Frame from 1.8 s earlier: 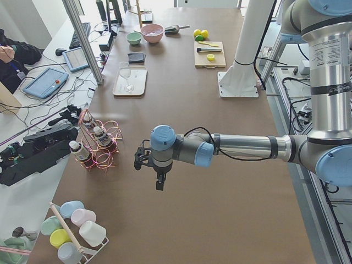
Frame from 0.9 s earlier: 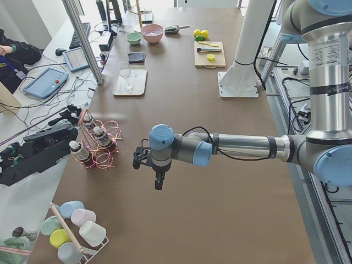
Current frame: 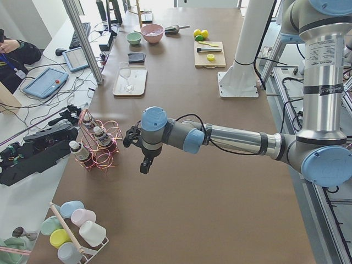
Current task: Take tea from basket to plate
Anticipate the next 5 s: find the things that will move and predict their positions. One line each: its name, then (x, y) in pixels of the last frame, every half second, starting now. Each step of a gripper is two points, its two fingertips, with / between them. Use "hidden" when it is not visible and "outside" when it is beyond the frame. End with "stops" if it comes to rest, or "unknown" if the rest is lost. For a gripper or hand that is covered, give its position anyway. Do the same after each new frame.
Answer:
robot's left gripper: (146, 172)/(155, 155) (118, 158)/(134, 146) (104, 141)/(123, 133) (87, 129)/(108, 127) (75, 124)/(97, 122) (70, 115)/(92, 112) (71, 114)/(92, 110) (72, 115)/(92, 112) (73, 117)/(91, 116) (76, 118)/(88, 117) (77, 116)/(82, 116)
robot's right gripper: (186, 3)/outside (185, 3)/outside (178, 5)/(179, 1) (172, 11)/(173, 6) (170, 16)/(171, 11) (169, 17)/(170, 12) (169, 18)/(171, 14) stops

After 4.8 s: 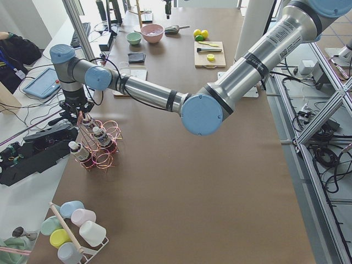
copper wire basket: (99, 144) (99, 136) (104, 127) (118, 115) (133, 102) (147, 90) (161, 79) (170, 75) (176, 72) stops
tea bottle with white cap: (92, 127) (90, 120) (94, 112) (107, 102) (121, 92) (137, 80) (153, 67) (163, 63) (170, 61) stops
tea bottle with white cap: (82, 155) (84, 148) (91, 140) (107, 128) (123, 116) (138, 103) (153, 89) (161, 83) (167, 80) stops
tea bottle with white cap: (105, 140) (105, 132) (111, 123) (125, 111) (138, 99) (153, 87) (167, 75) (176, 72) (182, 69) stops
robot's left gripper: (79, 118)/(84, 118) (74, 109)/(79, 109) (86, 97)/(91, 97) (103, 87)/(108, 87) (115, 73)/(120, 73) (135, 62)/(139, 62) (151, 50)/(155, 51) (163, 44)/(167, 44) (169, 45)/(172, 45) stops

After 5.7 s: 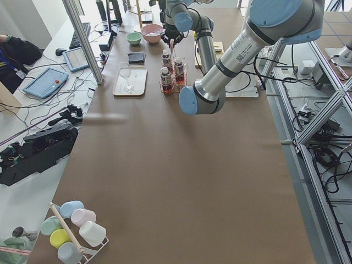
tea bottle with white cap: (167, 63) (168, 63) (168, 63) (169, 63) (168, 63) (167, 59) (165, 51) (162, 42) (150, 43) (141, 50) (135, 57)
tea bottle with white cap: (166, 80) (166, 80) (165, 80) (165, 80) (165, 80) (165, 80) (165, 80) (165, 80) (162, 79) (160, 80) (159, 82)
robot's left gripper: (169, 48)/(173, 48) (169, 48)/(173, 48) (169, 48)/(173, 48) (169, 48)/(173, 48) (169, 48)/(173, 48) (169, 48)/(173, 48) (169, 48)/(173, 48) (169, 49)/(173, 49) (167, 47)/(170, 47) (163, 44)/(166, 44) (163, 46)/(167, 46)
robot's right gripper: (165, 32)/(170, 29) (167, 43)/(173, 39) (164, 51)/(170, 47) (163, 55)/(168, 51) (165, 55)/(169, 52) (166, 55)/(168, 53) (166, 44)/(169, 42) (162, 27)/(165, 26) (150, 28)/(153, 27) (135, 38)/(139, 37) (134, 46)/(137, 45)

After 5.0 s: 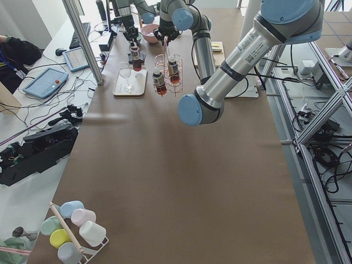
copper wire basket: (168, 73) (158, 82) (148, 92) (135, 105) (116, 124) (105, 135) (98, 142) (98, 144) (98, 145) (100, 147) (101, 147)
tea bottle with white cap: (159, 82) (150, 92) (141, 102) (128, 117) (104, 140) (90, 149) (80, 154) (80, 156) (80, 157) stops
tea bottle with white cap: (174, 70) (164, 79) (154, 87) (141, 99) (121, 120) (110, 131) (103, 138) (103, 140) (104, 142) (107, 143) (108, 144)
robot's left gripper: (163, 46)/(166, 46) (159, 48)/(163, 48) (141, 61)/(145, 60) (115, 77)/(120, 76) (96, 94)/(102, 94) (82, 106)/(88, 107) (74, 115)/(79, 116) (73, 117)/(79, 118) (76, 119)/(81, 121) (77, 122)/(82, 124) (70, 121)/(89, 126)
robot's right gripper: (134, 46)/(137, 45) (133, 50)/(136, 48) (133, 52)/(135, 50) (132, 51)/(136, 48) (140, 41)/(146, 38) (160, 31)/(163, 28) (178, 18)/(178, 13) (187, 9)/(188, 5) (187, 4)/(188, 0) stops

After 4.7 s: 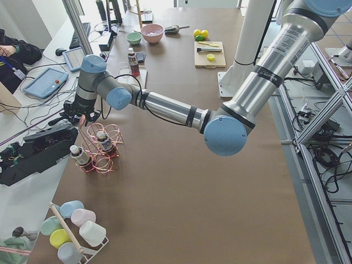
robot's left gripper: (74, 122)/(84, 125) (70, 120)/(91, 126) (81, 114)/(102, 120) (102, 122)/(122, 116) (121, 140)/(131, 125) (135, 169)/(137, 150) (147, 189)/(145, 169) (150, 192)/(148, 172) (149, 194)/(148, 173) (153, 186)/(151, 167) (156, 187)/(153, 168)

